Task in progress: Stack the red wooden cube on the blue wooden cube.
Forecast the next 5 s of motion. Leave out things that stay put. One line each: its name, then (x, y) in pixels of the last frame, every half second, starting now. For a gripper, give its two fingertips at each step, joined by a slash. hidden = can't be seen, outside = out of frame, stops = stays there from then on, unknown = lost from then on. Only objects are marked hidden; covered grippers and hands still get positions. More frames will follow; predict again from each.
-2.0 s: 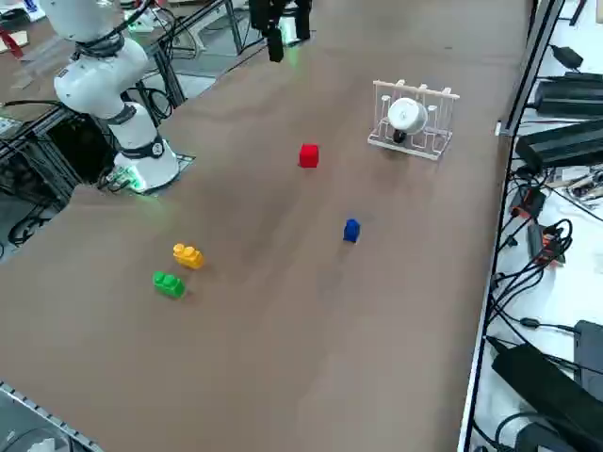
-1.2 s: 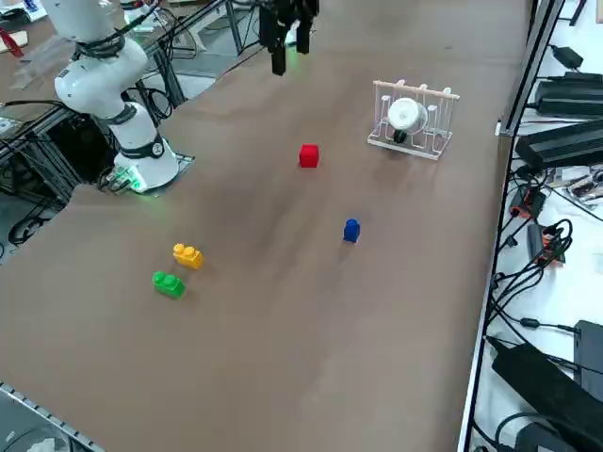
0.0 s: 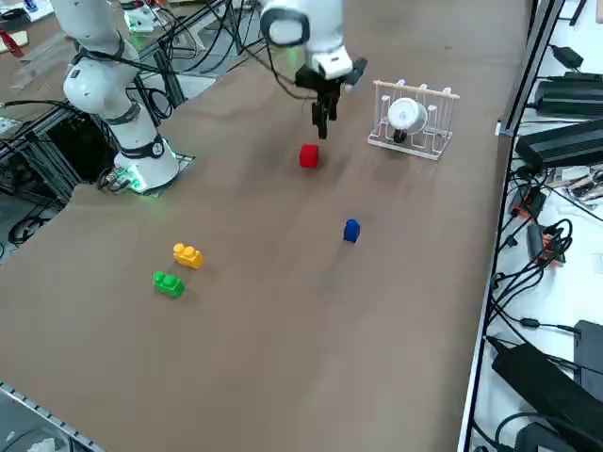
red wooden cube: (309, 155) (309, 155) (309, 155) (309, 155) (309, 155) (309, 155) (309, 155) (311, 156) (314, 156) (316, 156) (323, 167)
black robot gripper: (322, 137)/(333, 120) (314, 143)/(324, 126) (306, 149)/(315, 132) (302, 153)/(312, 137) (303, 157)/(313, 140) (304, 161)/(312, 145) (304, 165)/(312, 149) (306, 165)/(313, 150) (310, 165)/(315, 150) (314, 166)/(317, 150) (322, 177)/(324, 160)

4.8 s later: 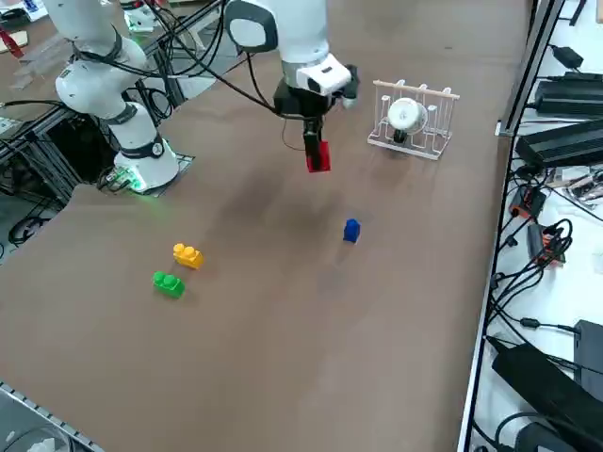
red wooden cube: (318, 156) (329, 177) (340, 198) (347, 210) (349, 213) stops
black robot gripper: (317, 167)/(318, 150) (328, 188)/(329, 170) (340, 209)/(340, 190) (347, 221)/(347, 202) (349, 225)/(349, 206) (351, 229)/(351, 209) (353, 227)/(352, 207) (353, 226)/(352, 206) (353, 227)/(352, 206) (352, 228)/(352, 205) (356, 223)/(355, 198)

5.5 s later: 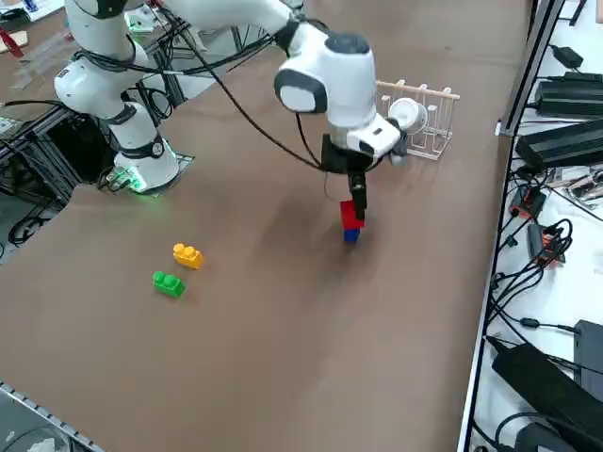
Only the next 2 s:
black robot gripper: (360, 218)/(358, 191) (350, 167)/(351, 141) (339, 116)/(344, 91) (326, 84)/(338, 62) (312, 53)/(331, 32)

